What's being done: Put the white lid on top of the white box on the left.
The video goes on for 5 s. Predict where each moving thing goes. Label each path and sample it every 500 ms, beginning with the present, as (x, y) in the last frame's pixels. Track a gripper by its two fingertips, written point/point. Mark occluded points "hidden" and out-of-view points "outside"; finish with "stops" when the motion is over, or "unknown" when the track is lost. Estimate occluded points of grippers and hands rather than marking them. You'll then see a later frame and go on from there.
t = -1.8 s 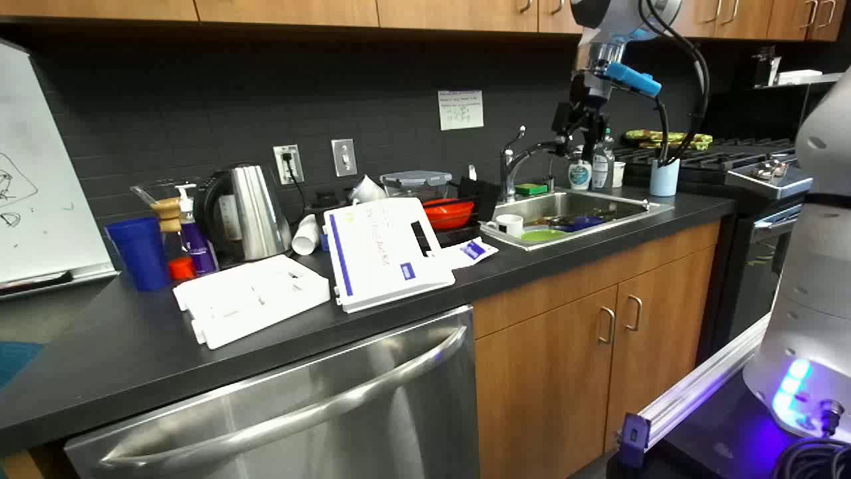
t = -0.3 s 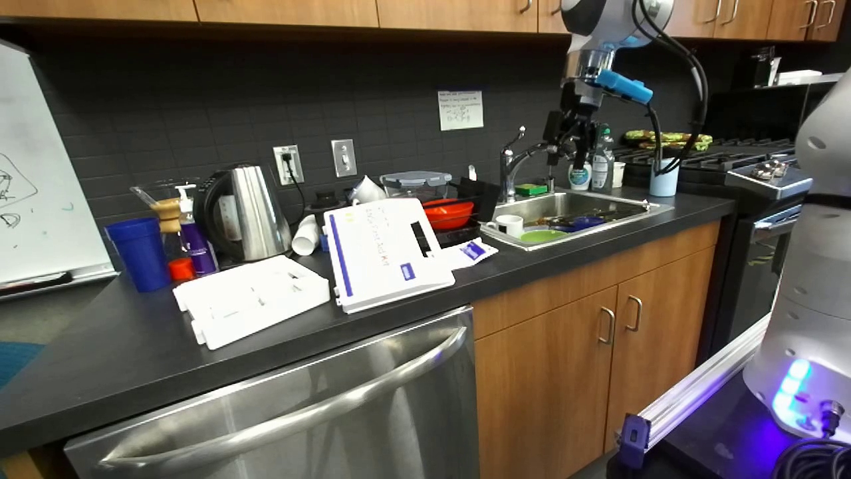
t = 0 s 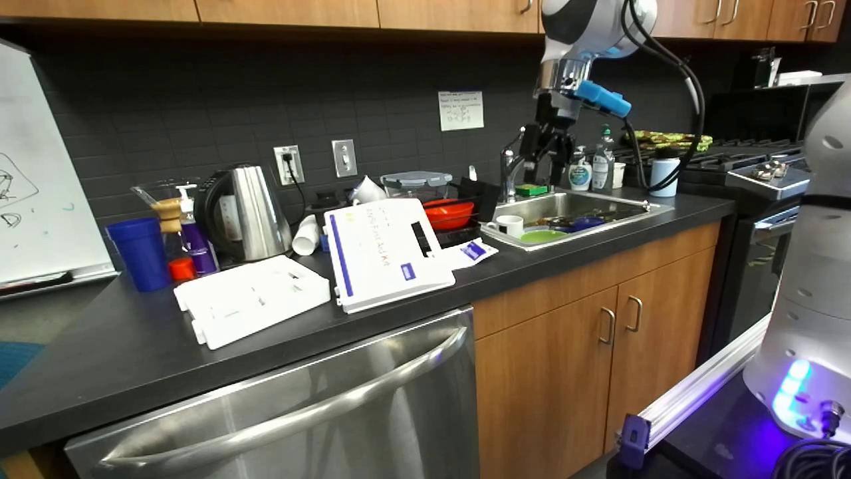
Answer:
gripper: (553, 186)/(530, 184) (517, 193)/(495, 190) (500, 194)/(481, 191) (477, 199)/(462, 203) (452, 204)/(428, 210) (445, 207)/(412, 212) (455, 212)/(419, 219) (455, 222)/(418, 231) (456, 217)/(418, 225) (461, 208)/(424, 215) (463, 205)/(426, 212)

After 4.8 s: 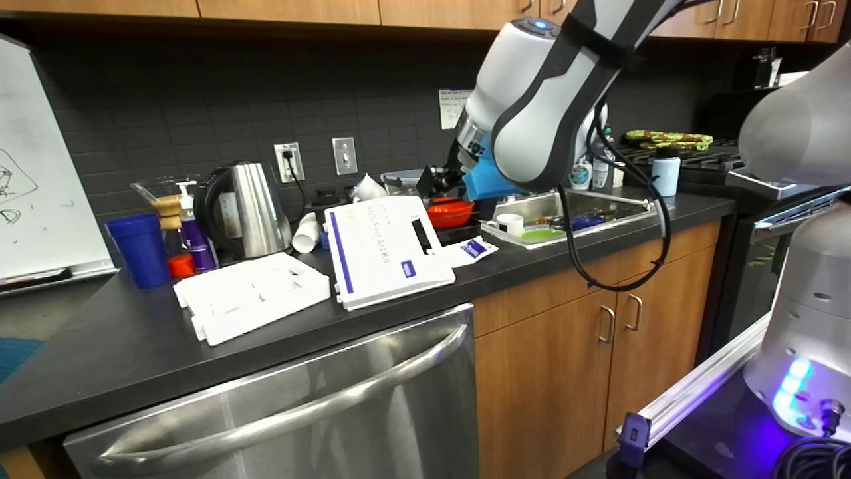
white first aid kit lid: (388, 253) (388, 253) (388, 253) (388, 253) (388, 253) (390, 252) (395, 251) (403, 254) (400, 255) (377, 258) (337, 254)
gripper: (463, 203)/(426, 209) (463, 216)/(427, 225) (454, 223)/(418, 232) (454, 222)/(418, 232) (456, 225)/(421, 235) (456, 228)/(423, 238) (448, 233)/(428, 240) (442, 237)/(434, 240) (441, 236)/(433, 239) (422, 237)/(414, 240) (397, 231)/(388, 235)

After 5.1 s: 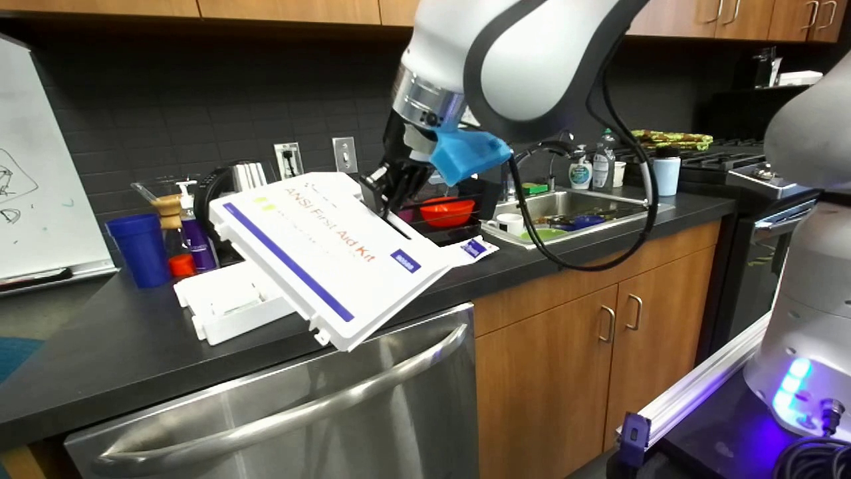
white first aid kit lid: (326, 253) (295, 229) (265, 206) (248, 202) (230, 215) (188, 239) (146, 254) (146, 227) (188, 219) (206, 226) (209, 222)
gripper: (386, 224)/(377, 228) (348, 177)/(338, 180) (331, 165)/(322, 169) (313, 173)/(305, 178) (297, 178)/(290, 184) (264, 194)/(256, 201) (229, 220)/(218, 227) (229, 183)/(216, 188) (266, 185)/(256, 190) (271, 193)/(260, 199) (279, 185)/(269, 190)

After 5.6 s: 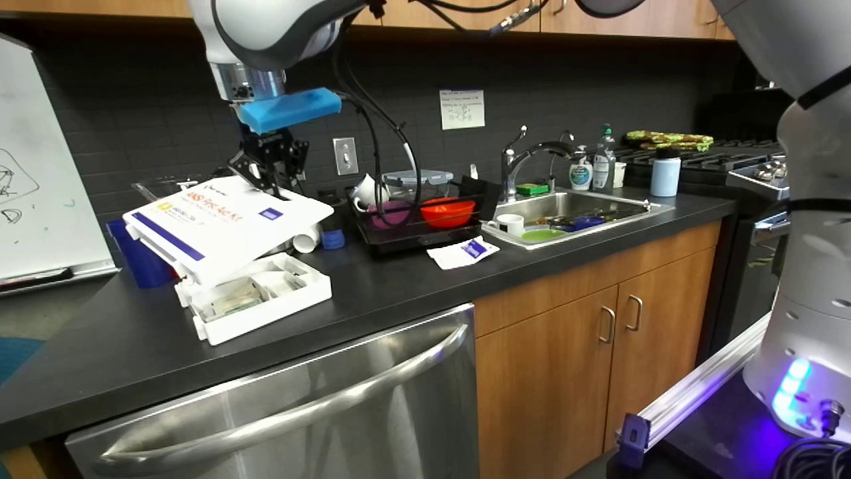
white first aid kit lid: (227, 228) (241, 246) (250, 257) (252, 261) (244, 259) (235, 257) (228, 255) (238, 259) (243, 265) (247, 271) (248, 276)
gripper: (290, 200)/(280, 205) (301, 222)/(291, 227) (307, 234)/(298, 238) (309, 239)/(300, 243) (294, 238)/(284, 242) (289, 245)/(279, 249) (286, 240)/(277, 243) (295, 245)/(286, 248) (300, 250)/(290, 253) (301, 259)/(292, 262) (302, 262)/(293, 265)

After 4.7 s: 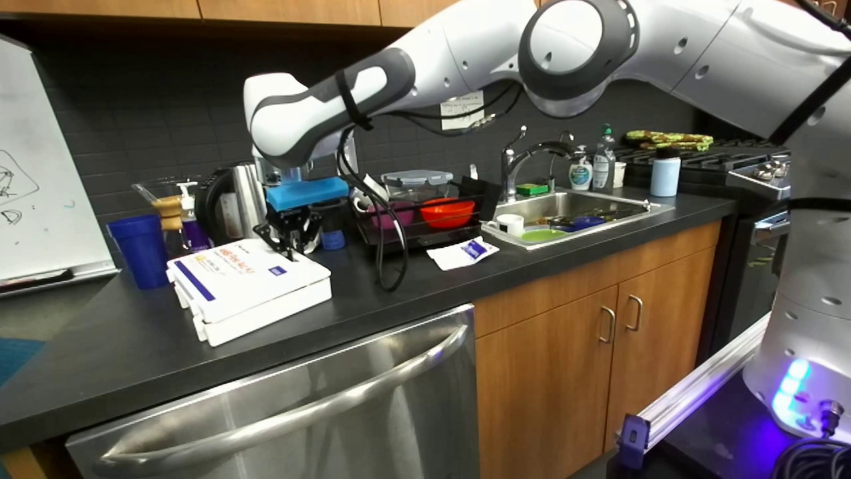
gripper: (301, 261)/(292, 265) (303, 262)/(294, 266) (298, 263)/(289, 266) (302, 258)/(292, 262) (306, 256)/(297, 259) (306, 256)/(297, 259) (308, 256)/(298, 259) (317, 250)/(290, 260) (309, 255)/(299, 259) (309, 255)/(301, 258) (298, 256)/(290, 258)

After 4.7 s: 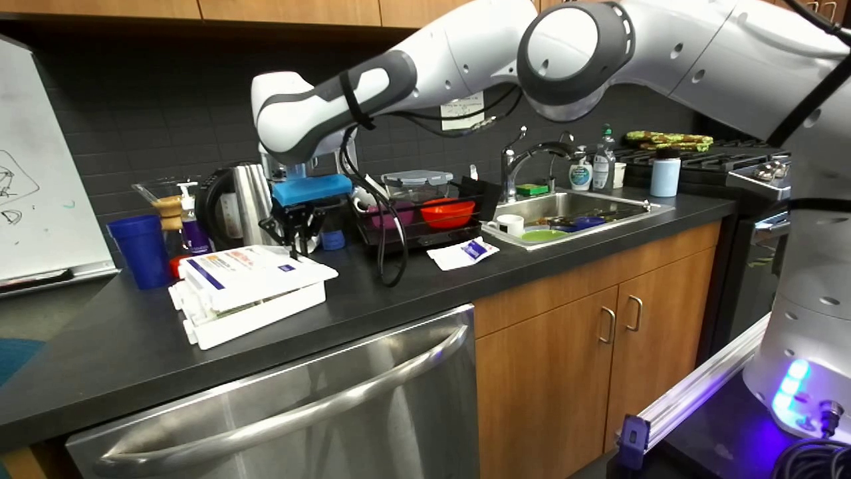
white first aid kit lid: (255, 273) (245, 271) (243, 271) (238, 275) (233, 278) (232, 278) (239, 267) (234, 281) (237, 284) (237, 293) (235, 299)
gripper: (304, 256)/(296, 258) (296, 254)/(287, 257) (295, 255)/(286, 257) (291, 264)/(282, 267) (279, 264)/(270, 267) (282, 254)/(274, 257) (288, 244)/(280, 247) (284, 260)/(276, 264) (284, 263)/(278, 267) (293, 260)/(278, 272) (304, 239)/(276, 261)

